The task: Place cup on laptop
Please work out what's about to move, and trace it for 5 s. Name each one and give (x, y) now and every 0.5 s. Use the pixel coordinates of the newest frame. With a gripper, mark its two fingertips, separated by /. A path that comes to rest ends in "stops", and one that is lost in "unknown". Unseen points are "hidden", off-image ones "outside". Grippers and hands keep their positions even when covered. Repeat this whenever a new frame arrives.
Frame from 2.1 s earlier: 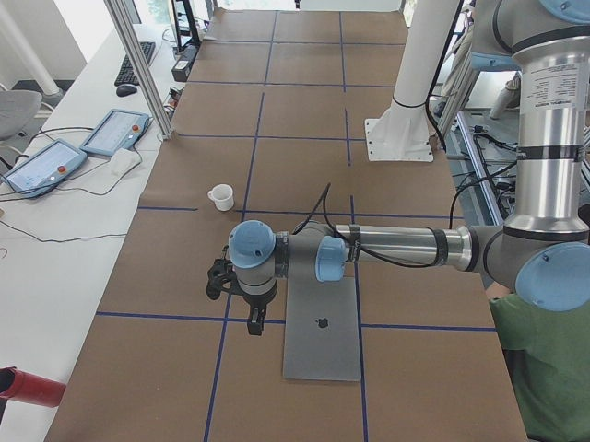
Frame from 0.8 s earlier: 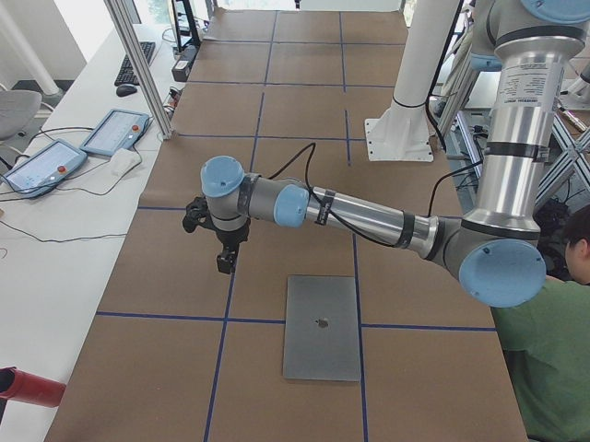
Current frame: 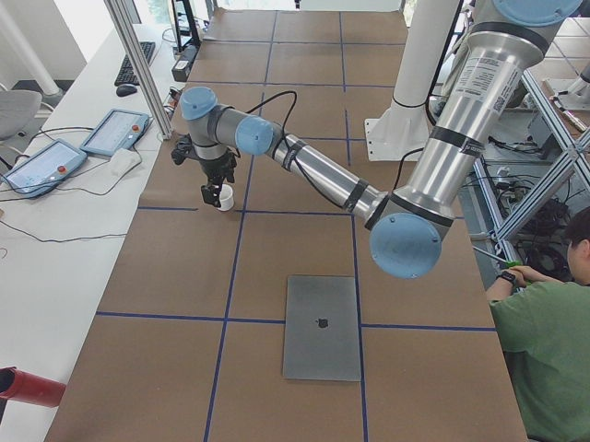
white cup: (222, 197) (222, 197) (222, 197) (222, 197) (222, 197) (222, 197) (219, 196) (216, 194) (215, 196) (226, 209) (255, 241)
black robot gripper: (211, 205)/(214, 202) (206, 196)/(209, 193) (202, 188)/(204, 184) (199, 189)/(201, 185) (200, 200)/(202, 196) (204, 205)/(205, 201) (202, 203)/(204, 200) (198, 199)/(200, 196) (198, 200)/(199, 197) (206, 214)/(208, 211) (236, 249)/(237, 246)

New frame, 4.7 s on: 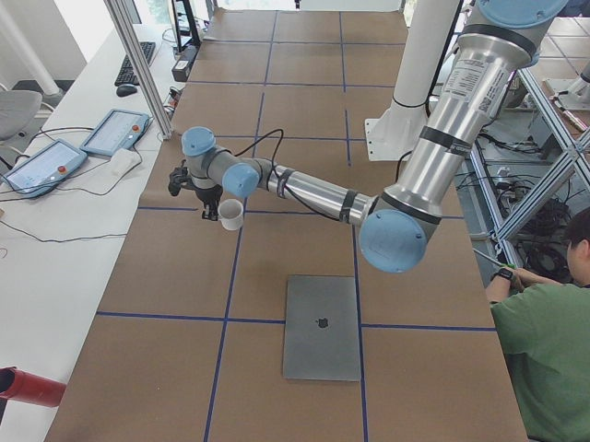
white cup: (230, 215) (273, 261) (314, 305) (321, 320) stops
black robot gripper: (210, 220)/(212, 217) (254, 270)/(256, 267) (297, 318)/(297, 314) (308, 339)/(308, 335) (308, 339)/(308, 335) (299, 335)/(300, 331) (269, 323)/(271, 318) (240, 310)/(242, 305) (244, 318)/(246, 313) (257, 331)/(259, 326) (267, 341)/(268, 335)

